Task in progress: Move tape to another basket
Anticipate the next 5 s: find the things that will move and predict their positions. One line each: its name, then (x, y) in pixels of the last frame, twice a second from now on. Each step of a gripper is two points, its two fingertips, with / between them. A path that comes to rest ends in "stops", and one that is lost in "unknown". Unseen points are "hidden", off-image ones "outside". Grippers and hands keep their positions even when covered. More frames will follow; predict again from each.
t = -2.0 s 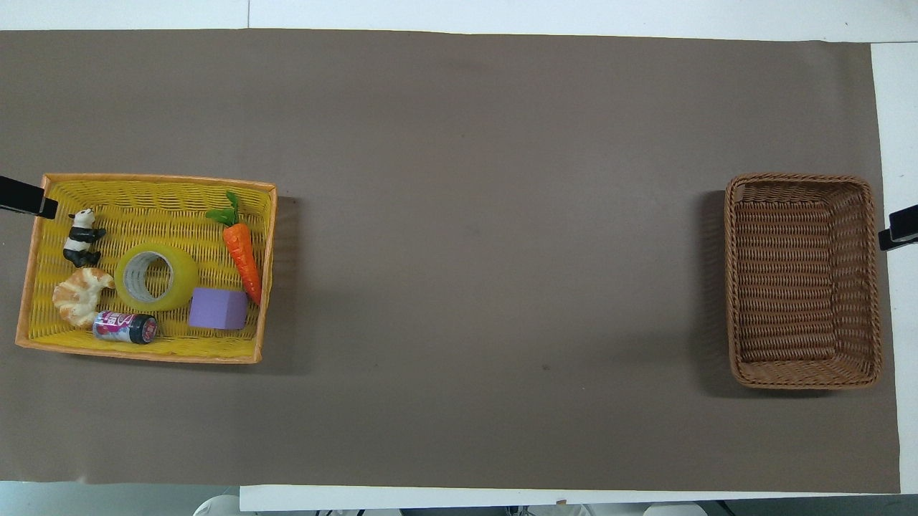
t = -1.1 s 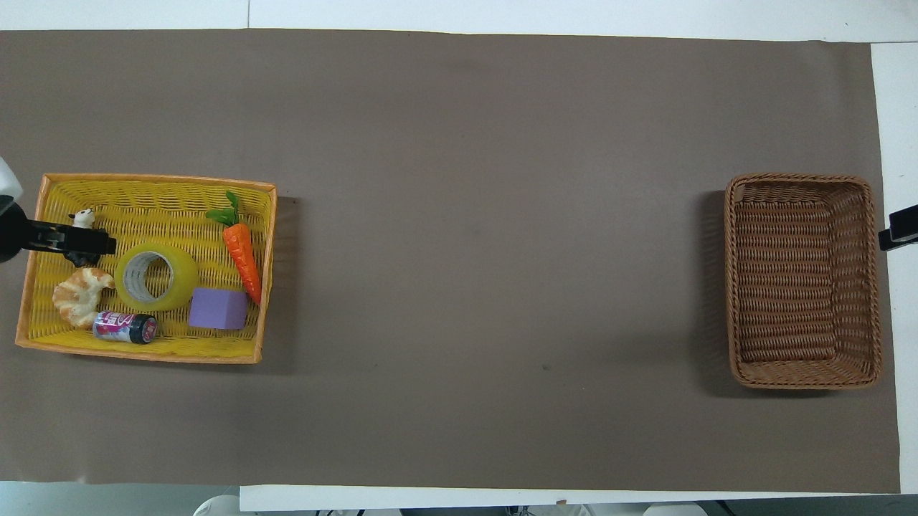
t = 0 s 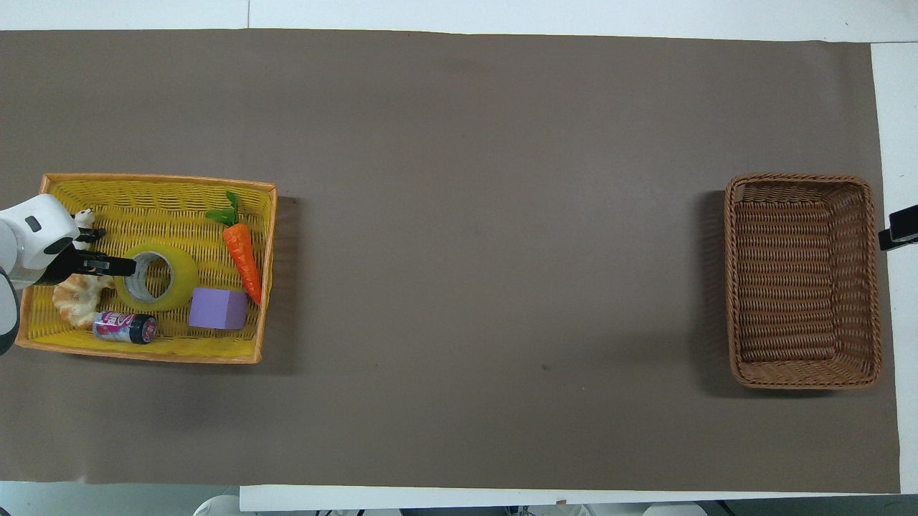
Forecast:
yellow tape roll: (156, 277) (156, 277) (156, 277) (178, 275) (290, 248) (389, 244) (421, 247) stops
robot's left gripper: (127, 265)/(87, 261) (137, 273)/(102, 269) (146, 284)/(119, 281) (125, 269)/(113, 267) (209, 220)/(196, 221) (397, 250)/(383, 251) stops
robot's right gripper: outside/(887, 241) outside/(887, 241) outside/(887, 241) outside/(887, 241) outside/(887, 241) outside/(887, 241) outside/(886, 244) (881, 251)/(819, 258) (649, 215)/(617, 210) (506, 213)/(478, 202) (469, 227)/(438, 217)

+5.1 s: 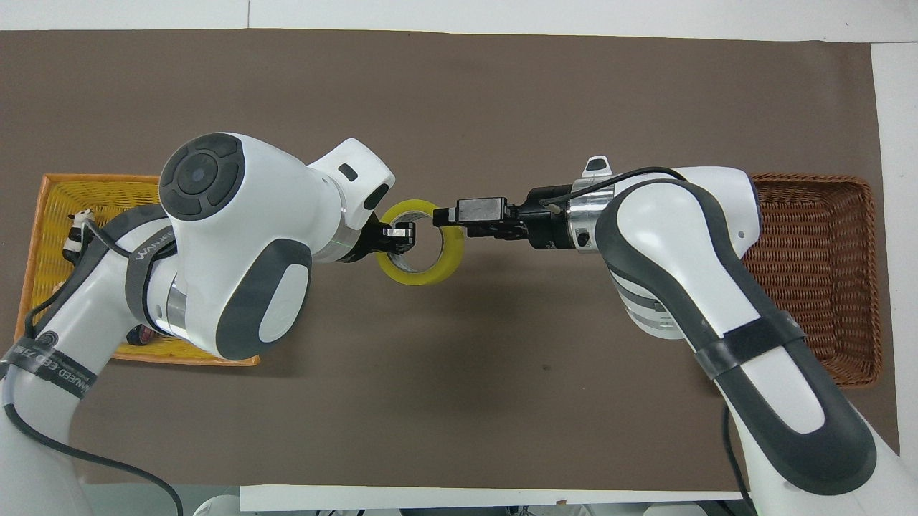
yellow tape roll: (420, 242) (420, 242) (420, 242) (420, 242) (420, 244) (466, 234) (581, 227) (751, 254) (821, 282) (796, 286) (795, 292)
robot's left gripper: (396, 243)/(383, 244) (396, 243)/(383, 243) (396, 243)/(383, 244) (397, 243)/(384, 244) (407, 235)/(374, 237) (280, 171)/(217, 188) (65, 162)/outside (29, 168)/outside outside outside outside
robot's right gripper: (470, 228)/(439, 218) (465, 240)/(434, 231) (461, 240)/(433, 232) (452, 240)/(433, 235) (452, 242)/(434, 237) (466, 238)/(449, 234) (602, 216)/(592, 214) (798, 253)/(797, 251) (839, 277)/(836, 277) (816, 282)/(810, 282) (814, 287)/(807, 288)

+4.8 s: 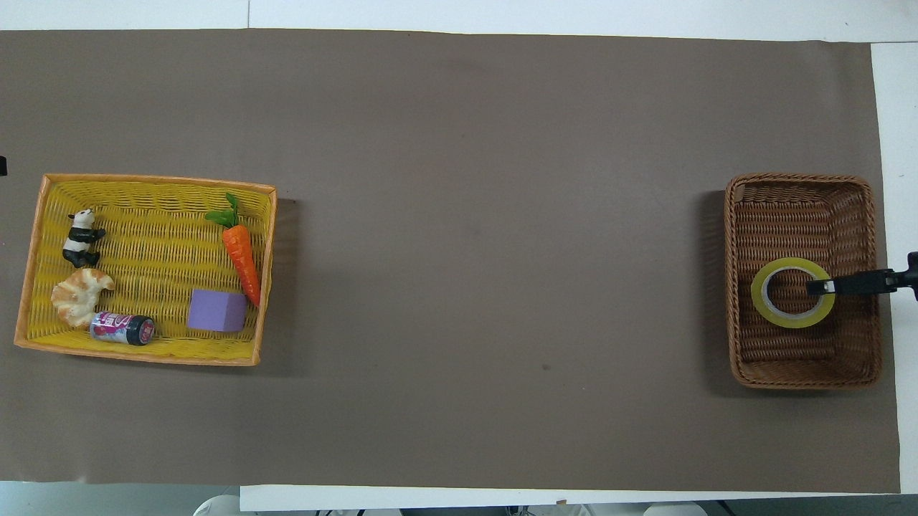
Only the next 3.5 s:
robot's right gripper: (813, 286)/(807, 287) (818, 286)/(808, 288) (866, 260)/(842, 272) (894, 227)/(853, 245) outside/(844, 250) outside/(852, 250) outside/(856, 242) outside/(880, 240)

